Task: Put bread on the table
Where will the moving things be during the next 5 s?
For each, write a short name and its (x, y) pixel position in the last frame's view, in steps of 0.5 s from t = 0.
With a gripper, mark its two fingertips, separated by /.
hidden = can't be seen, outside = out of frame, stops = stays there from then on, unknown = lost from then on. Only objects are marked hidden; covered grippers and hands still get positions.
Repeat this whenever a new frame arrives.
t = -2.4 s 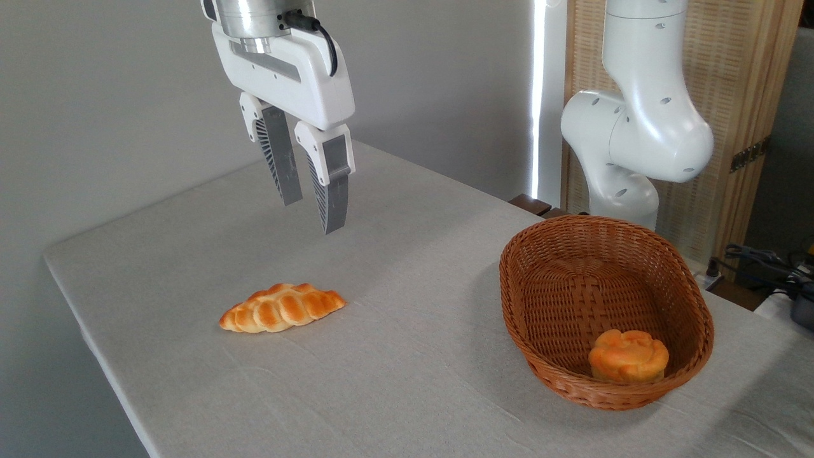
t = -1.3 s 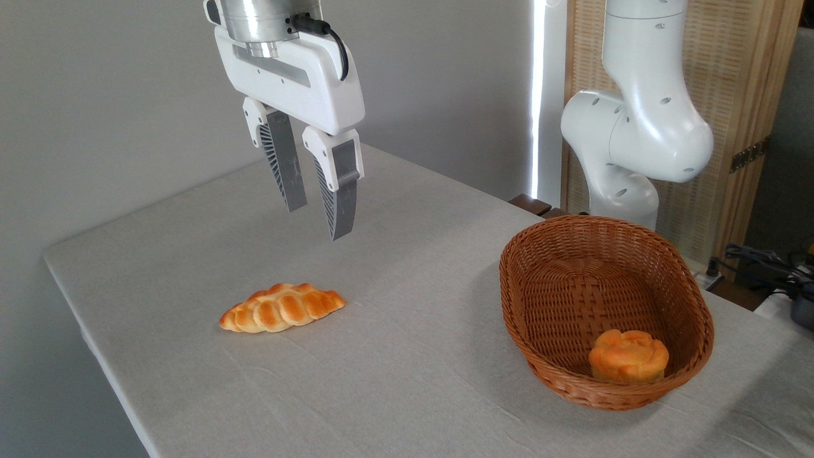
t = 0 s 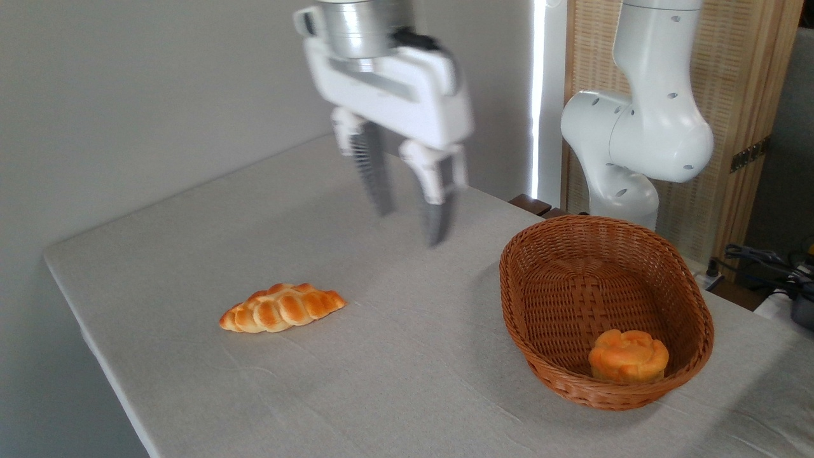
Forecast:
round orange bread bun: (628, 358) (628, 358) (628, 358) (628, 358) (628, 358) (626, 357) (619, 356) (612, 358) (579, 307) (467, 271) (329, 312)
robot gripper: (385, 214)/(436, 244) (457, 250)/(519, 279) (528, 286)/(603, 313) (579, 318)/(661, 341) (591, 335)/(672, 357) (591, 338)/(668, 363) (591, 334)/(661, 365) (610, 337)/(640, 352) (588, 288)/(602, 296) (485, 254)/(495, 263) (347, 298)/(354, 307)

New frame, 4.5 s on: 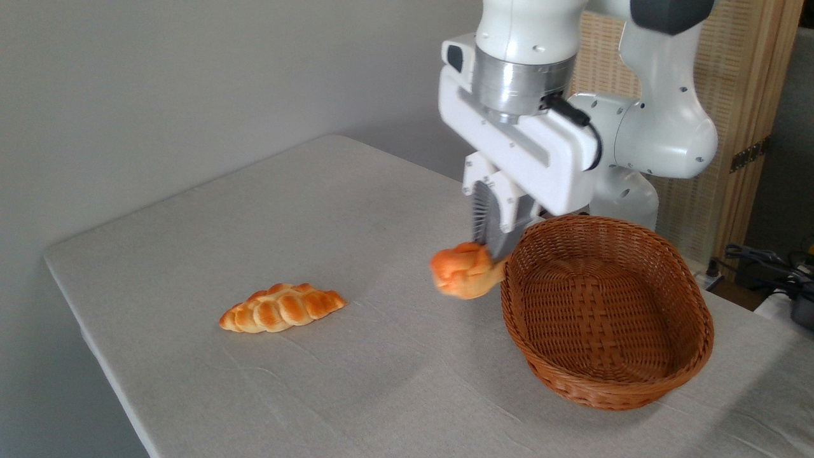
round orange bread bun: (467, 271) (329, 312) (324, 379) (322, 373) stops
robot gripper: (485, 254)/(495, 263) (347, 298)/(354, 307) (332, 309)/(350, 335) (300, 285)/(326, 317) (283, 212)/(322, 248) (282, 202)/(324, 236) (284, 207)/(326, 239) stops

